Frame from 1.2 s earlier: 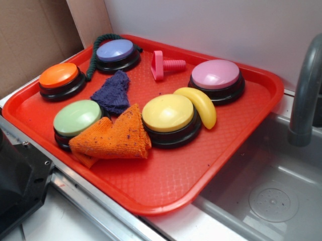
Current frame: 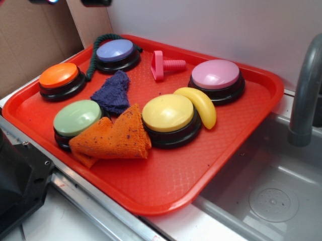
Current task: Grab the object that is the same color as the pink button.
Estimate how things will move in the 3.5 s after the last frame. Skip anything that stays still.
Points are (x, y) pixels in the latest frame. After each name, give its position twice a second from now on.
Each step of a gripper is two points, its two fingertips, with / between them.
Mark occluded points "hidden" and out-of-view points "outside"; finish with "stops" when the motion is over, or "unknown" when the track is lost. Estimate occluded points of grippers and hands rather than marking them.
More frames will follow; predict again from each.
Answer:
pink plastic toy bolt: (166, 65) (166, 65) (166, 65) (166, 64) (166, 63) (165, 63) (160, 57) (154, 50)
robot's right gripper: (57, 8)/(99, 9) (98, 28)/(139, 27) (115, 51)/(152, 49) (130, 62)/(165, 58) (136, 62)/(171, 59) (140, 64)/(174, 61) (152, 68)/(168, 68) (147, 65)/(161, 65)

